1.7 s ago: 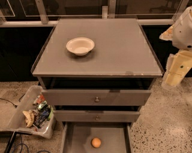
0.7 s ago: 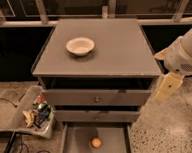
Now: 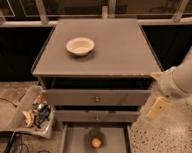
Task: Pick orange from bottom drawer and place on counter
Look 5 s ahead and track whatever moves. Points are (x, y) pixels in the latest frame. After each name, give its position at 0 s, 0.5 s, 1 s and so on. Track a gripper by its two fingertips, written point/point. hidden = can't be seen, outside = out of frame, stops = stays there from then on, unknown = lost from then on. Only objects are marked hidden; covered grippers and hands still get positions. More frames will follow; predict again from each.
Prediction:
robot gripper with yellow fingers: (150, 75)/(148, 118) (149, 79)/(147, 121) (144, 85)/(143, 128) (136, 92)/(138, 136) (131, 98)/(132, 142) (128, 103)/(128, 144) (126, 104)/(126, 145) (116, 111)/(117, 149) (111, 117)/(110, 152) (109, 119)/(107, 152) (109, 119)/(107, 151)

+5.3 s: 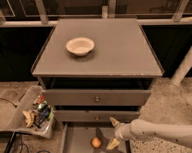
robot gripper with yellow fingers: (110, 117)/(107, 149) (107, 120)/(105, 151) (106, 123)/(103, 152) (106, 125)/(102, 152) (104, 127)/(101, 152) (103, 129)/(100, 152) (101, 130)/(97, 152) (99, 131)/(95, 152) (98, 132)/(94, 152) (96, 135)/(92, 152) (94, 137)/(92, 149)

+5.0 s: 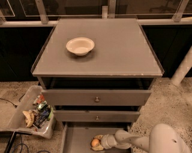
orange: (96, 143) (96, 143) (97, 142) (98, 141) (100, 139) (103, 134) (110, 125) (112, 122) (114, 114) (117, 106) (123, 93)
robot gripper with yellow fingers: (94, 137)/(92, 149) (94, 137)/(92, 148) (95, 137)/(92, 148) (96, 135)/(94, 147) (97, 133)/(96, 146) (100, 127)/(99, 141) (106, 117)/(105, 133) (108, 114)/(108, 131) (110, 106)/(109, 123) (112, 98)/(111, 114) (119, 85)/(118, 102)

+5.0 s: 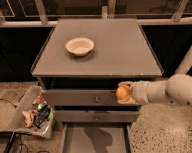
orange: (123, 93) (131, 87) (130, 85) (129, 69) (129, 52) (127, 48) (124, 39) (122, 39) (121, 48) (118, 51) (118, 52)
robot gripper with yellow fingers: (119, 85)/(118, 102) (125, 79)/(125, 96) (124, 77)/(124, 95) (123, 60)/(124, 79) (122, 43)/(124, 64) (120, 39)/(122, 60) (119, 30)/(118, 50) (118, 31)/(115, 48) (118, 40)/(113, 55) (116, 44)/(111, 58) (116, 45)/(111, 59)

